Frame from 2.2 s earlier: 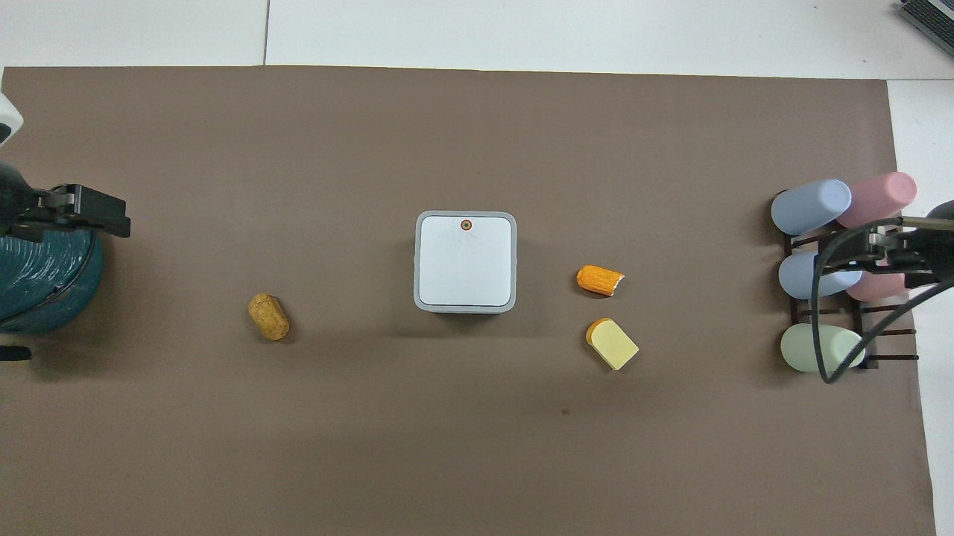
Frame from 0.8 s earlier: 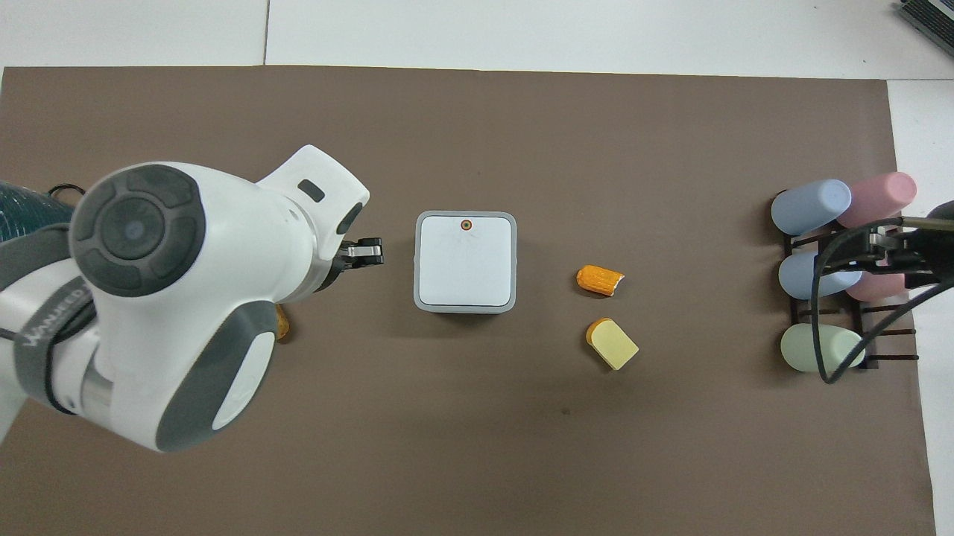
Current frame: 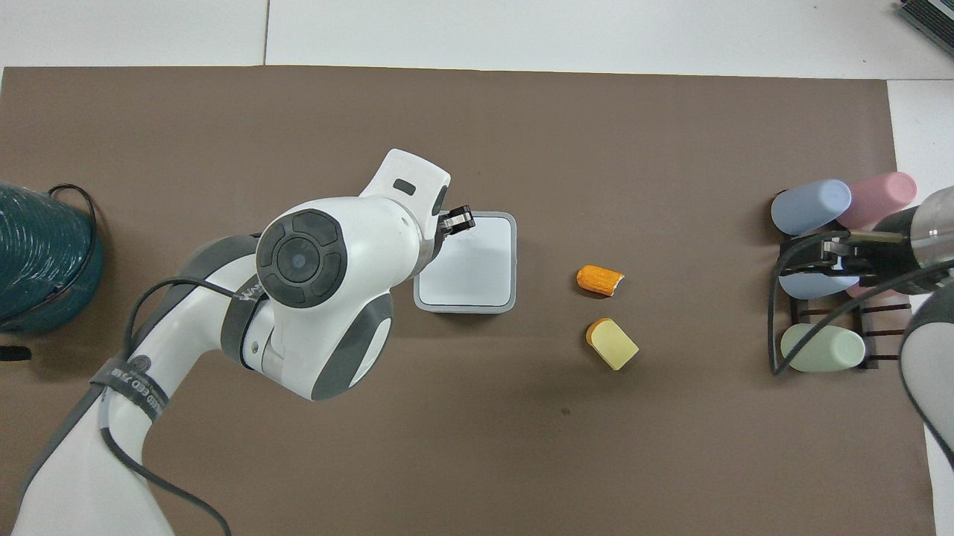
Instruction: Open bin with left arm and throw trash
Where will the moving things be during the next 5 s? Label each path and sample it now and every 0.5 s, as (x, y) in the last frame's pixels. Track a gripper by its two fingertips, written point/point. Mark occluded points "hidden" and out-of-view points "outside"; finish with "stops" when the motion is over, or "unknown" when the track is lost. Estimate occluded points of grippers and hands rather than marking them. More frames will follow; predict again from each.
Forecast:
white bin lid: (465, 261) (465, 261) (465, 261) (465, 292) stops
brown potato: hidden hidden (268, 316) (268, 316) (268, 316) (268, 316) (268, 316) (268, 316) (269, 317) (271, 314) (298, 281)
yellow cheese wedge: (613, 342) (613, 342) (613, 342) (613, 342) (613, 350) (619, 342) (617, 290) (558, 242) (479, 244) (459, 254) (444, 238)
robot's left gripper: (443, 223)/(440, 224) (457, 224)/(455, 225) (451, 209)/(449, 210) (372, 167)/(345, 180) (321, 203)/(261, 212) (283, 262)/(222, 267) (275, 290)/(218, 297) (282, 297)/(232, 305) (274, 302)/(249, 306) (273, 302)/(251, 305) (289, 257)/(265, 260)
robot's right gripper: (863, 276)/(785, 266) (822, 275)/(752, 266) (701, 270)/(644, 272) (626, 305)/(575, 311) (613, 333)/(578, 339) (606, 339)/(599, 340) (628, 261)/(620, 261) (549, 204)/(543, 199) (480, 226)/(472, 221) (485, 250)/(441, 221) (490, 250)/(442, 219)

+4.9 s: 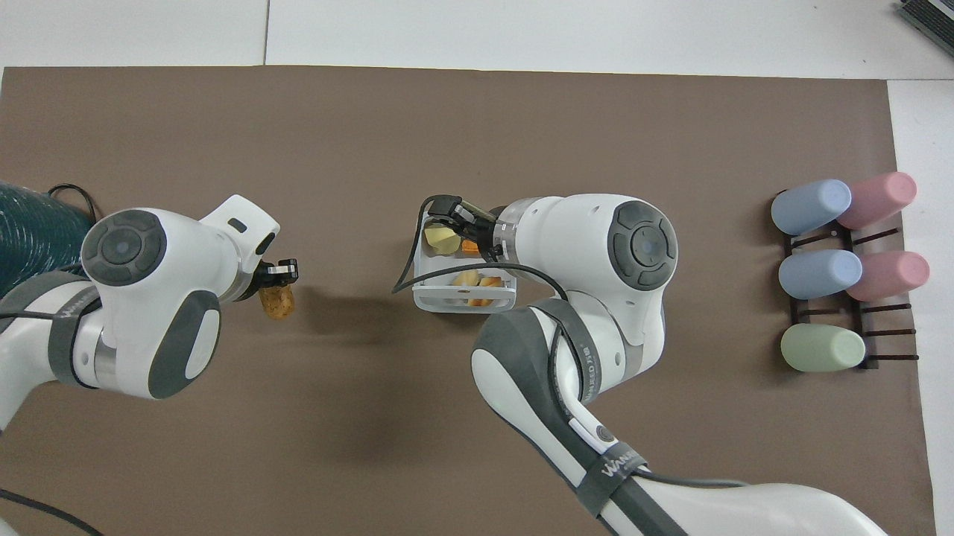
brown potato: (274, 295) (358, 246) (458, 255) (467, 262) stops
orange carrot piece: hidden (599, 280) (599, 280) (599, 280) (599, 281) (599, 278) (586, 250) (537, 218) (476, 240) (451, 262) (444, 274)
robot's left gripper: (279, 275)/(256, 278) (361, 220)/(337, 227) (457, 227)/(433, 233) (479, 219)/(420, 235) (390, 188)/(324, 209) (230, 190)/(154, 196) (182, 237)/(98, 238) (189, 233)/(106, 233) (202, 222)/(121, 221) stops
robot's right gripper: (488, 251)/(440, 219) (538, 238)/(487, 212) (601, 241)/(549, 223) (631, 278)/(580, 268) (626, 287)/(577, 278) (613, 276)/(577, 270) (610, 247)/(573, 238) (556, 210)/(516, 196) (496, 235)/(455, 223) (491, 248)/(435, 234) (506, 241)/(450, 225)

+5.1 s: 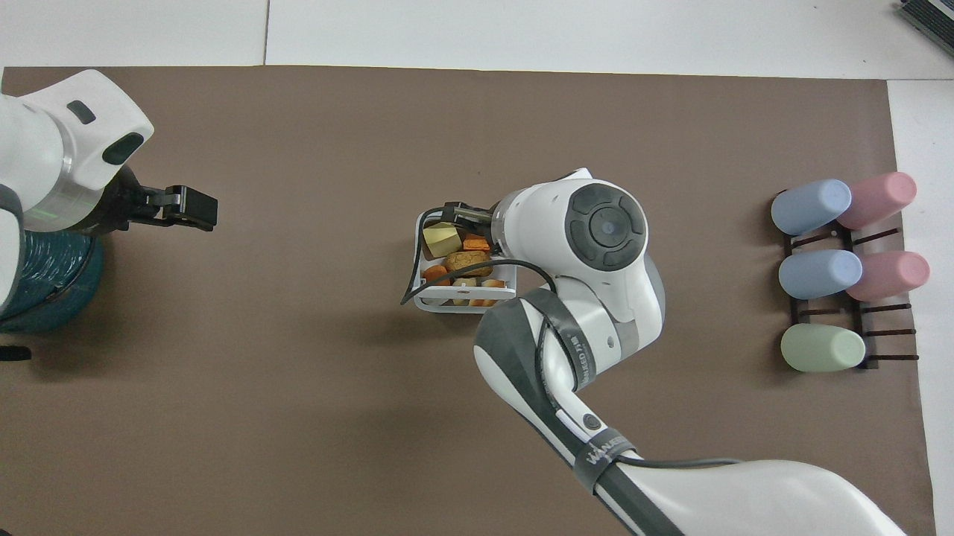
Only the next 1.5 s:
robot's right gripper: (517, 235)/(462, 219) (647, 213)/(588, 196) (768, 232)/(702, 217) (872, 228)/(796, 214)

